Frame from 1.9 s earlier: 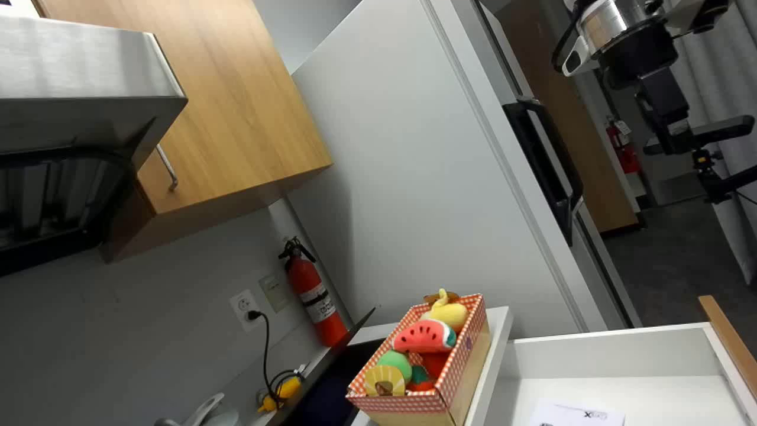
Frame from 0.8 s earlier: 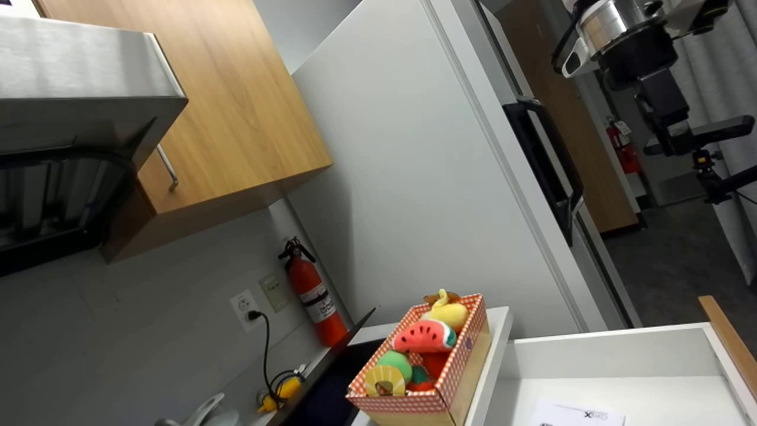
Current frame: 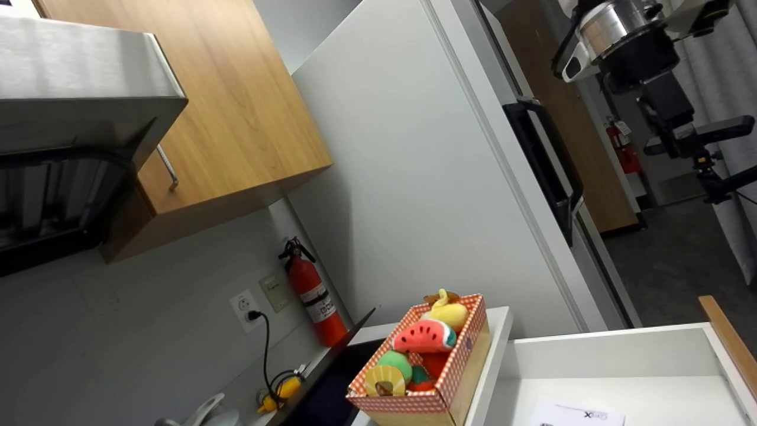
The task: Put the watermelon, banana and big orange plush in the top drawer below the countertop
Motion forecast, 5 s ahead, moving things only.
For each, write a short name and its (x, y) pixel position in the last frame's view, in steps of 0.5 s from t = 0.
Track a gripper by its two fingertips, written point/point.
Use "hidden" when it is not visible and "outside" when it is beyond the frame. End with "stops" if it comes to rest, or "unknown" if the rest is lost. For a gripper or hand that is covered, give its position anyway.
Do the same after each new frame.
gripper: (681, 154)/(693, 154) (635, 144)/(651, 140) (584, 150)/(593, 149) (583, 149)/(593, 149) (584, 150)/(594, 150) (578, 165)/(588, 168) (519, 195)/(528, 204) (472, 223)/(476, 240) (444, 252)/(446, 276) (435, 277)/(432, 305) (437, 297)/(432, 327)

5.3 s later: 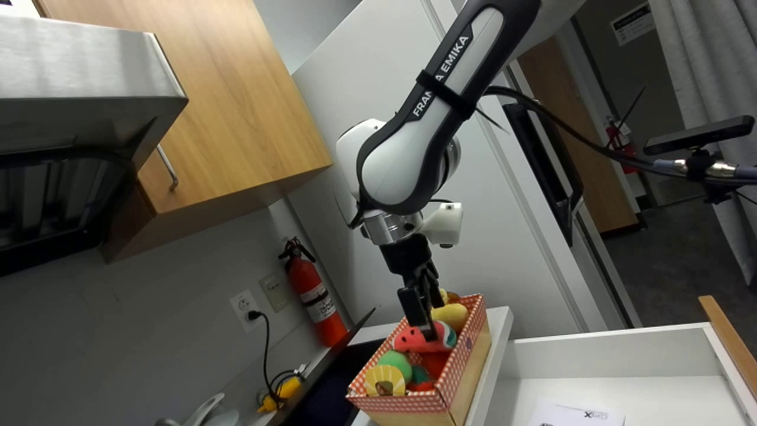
watermelon slice plush: (425, 337) (424, 337) (424, 336) (416, 328) (421, 316) (471, 317) (536, 355) (588, 418) (549, 419) stops
gripper: (440, 306)/(434, 337) (445, 318)/(440, 349) (450, 334)/(448, 351) (443, 334)/(443, 338) (439, 315)/(439, 319) (496, 316)/(497, 320) (557, 333)/(559, 344) (564, 323)/(573, 359) (542, 306)/(549, 346) (488, 273)/(489, 309) (458, 267)/(453, 299)

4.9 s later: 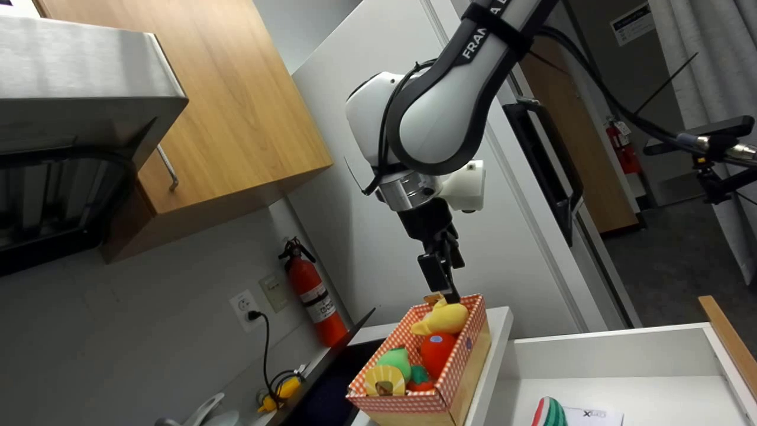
yellow banana plush: (444, 317) (444, 317) (444, 317) (443, 318) (442, 319) (435, 316) (429, 308) (468, 311) (520, 329) (549, 343) hidden
gripper: (459, 266)/(455, 299) (456, 277)/(449, 309) (454, 287)/(442, 318) (461, 298)/(448, 323) (462, 313)/(458, 321) (452, 312)/(450, 315) (445, 299)/(443, 302) (488, 302)/(487, 305) (544, 317)/(544, 322) (570, 316)/(568, 339) (560, 297)/(556, 340)

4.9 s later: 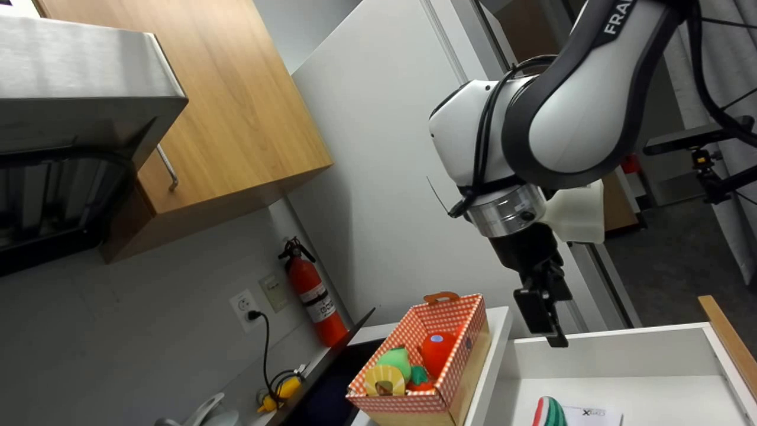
gripper: (564, 299)/(560, 342) (521, 283)/(512, 322) (478, 273)/(466, 308) (450, 280)/(439, 314) (448, 292)/(436, 326) (449, 308)/(438, 343) (445, 317)/(430, 350) (452, 324)/(436, 358) (458, 337)/(446, 364) (453, 343)/(448, 357) (448, 332)/(444, 342)

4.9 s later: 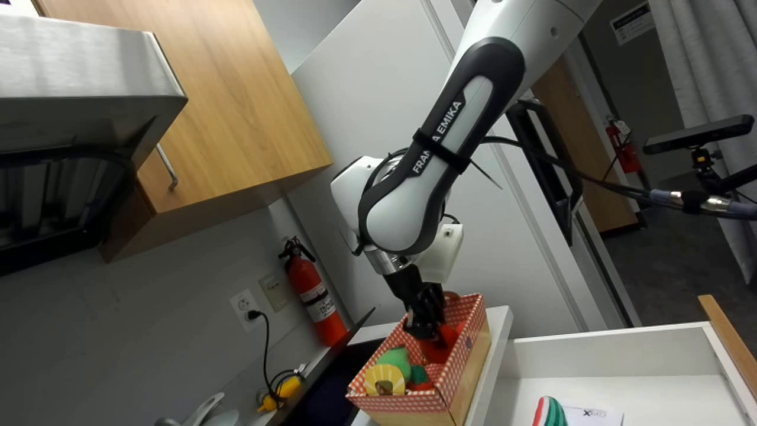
big orange plush: (439, 343) (450, 331) (478, 323) (503, 316) (528, 335) (558, 402) (568, 425) stops
red checkered cardboard box: (423, 364) (437, 364) (451, 364) (451, 364) (451, 364) (451, 364) (451, 364) (451, 364) (451, 364) (451, 364) (436, 366)
gripper: (447, 335)/(444, 345) (457, 321)/(454, 332) (488, 313)/(487, 325) (507, 300)/(506, 312) (535, 306)/(536, 329) (549, 300)/(555, 349) (551, 308)/(556, 348) (551, 327)/(552, 337) (524, 332)/(524, 332) (521, 347)/(521, 348) (498, 347)/(498, 347)

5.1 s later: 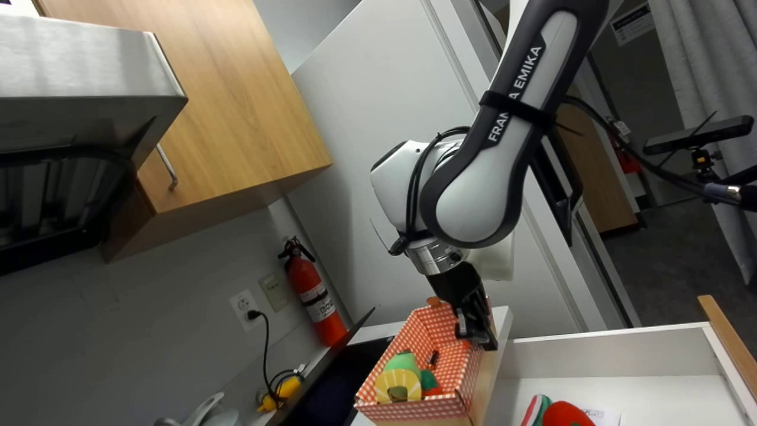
red checkered cardboard box: (431, 367) (423, 367) (415, 368) stops
gripper: (492, 346)/(492, 346) (477, 348)/(477, 348) (470, 349)/(470, 349) (478, 342)/(478, 342) (500, 326)/(500, 326) (564, 328)/(564, 328) (599, 316)/(604, 333) (607, 287)/(622, 331) (618, 273)/(635, 322) stops

